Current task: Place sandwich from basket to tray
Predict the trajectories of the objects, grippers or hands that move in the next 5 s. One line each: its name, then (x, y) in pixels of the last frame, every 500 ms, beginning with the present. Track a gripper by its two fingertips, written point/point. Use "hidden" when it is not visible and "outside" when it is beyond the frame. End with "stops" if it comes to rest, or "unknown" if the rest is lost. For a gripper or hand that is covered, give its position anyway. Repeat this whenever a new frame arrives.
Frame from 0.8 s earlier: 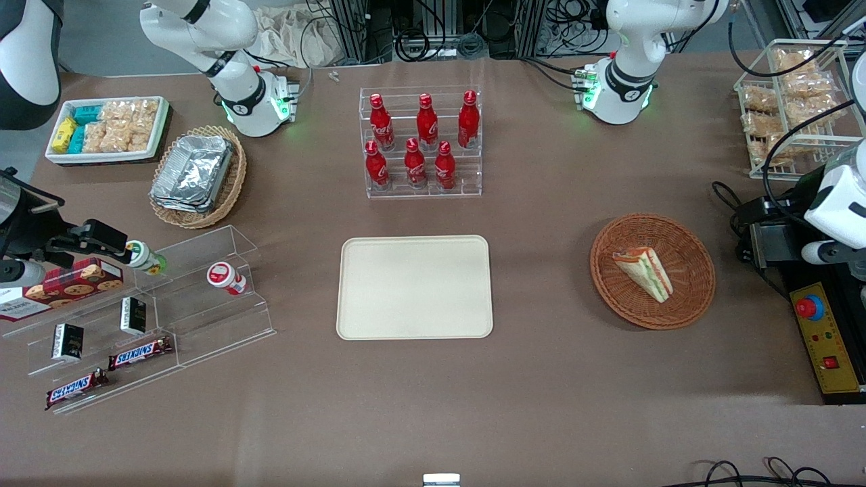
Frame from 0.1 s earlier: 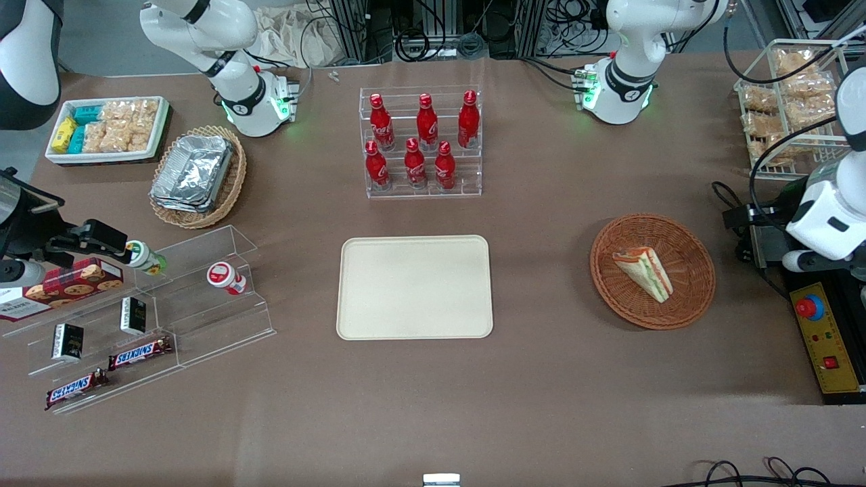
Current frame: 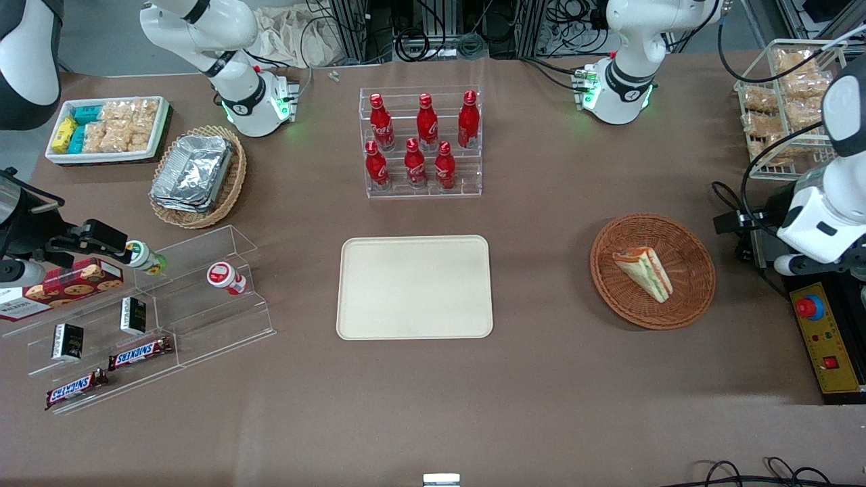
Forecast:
triangular sandwich: (645, 272) (645, 272) (645, 272) (645, 272) (645, 272) (645, 273) (651, 262) (634, 258) (607, 256) (540, 262) (492, 270)
gripper: (717, 231)/(768, 222) (681, 247)/(720, 228) (654, 261)/(685, 239) (641, 272)/(668, 249) (636, 272)/(660, 250) (641, 265)/(649, 257) (660, 249)/(665, 245) (671, 236)/(675, 233) (608, 236)/(613, 234) (530, 236)/(535, 235) (486, 253)/(490, 252)

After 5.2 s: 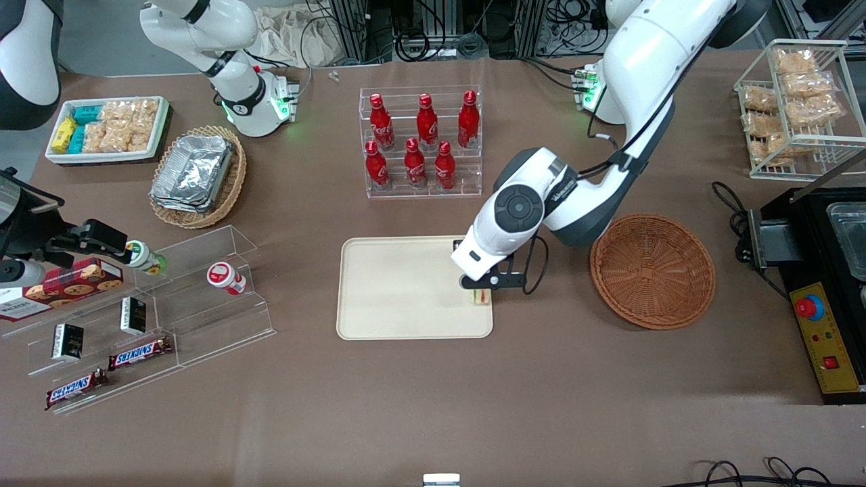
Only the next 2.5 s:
gripper: (476, 256)/(480, 256) (474, 264)/(478, 264) (468, 268)/(483, 267) (508, 254)/(550, 246) (592, 243)/(640, 235) (685, 222)/(737, 219)

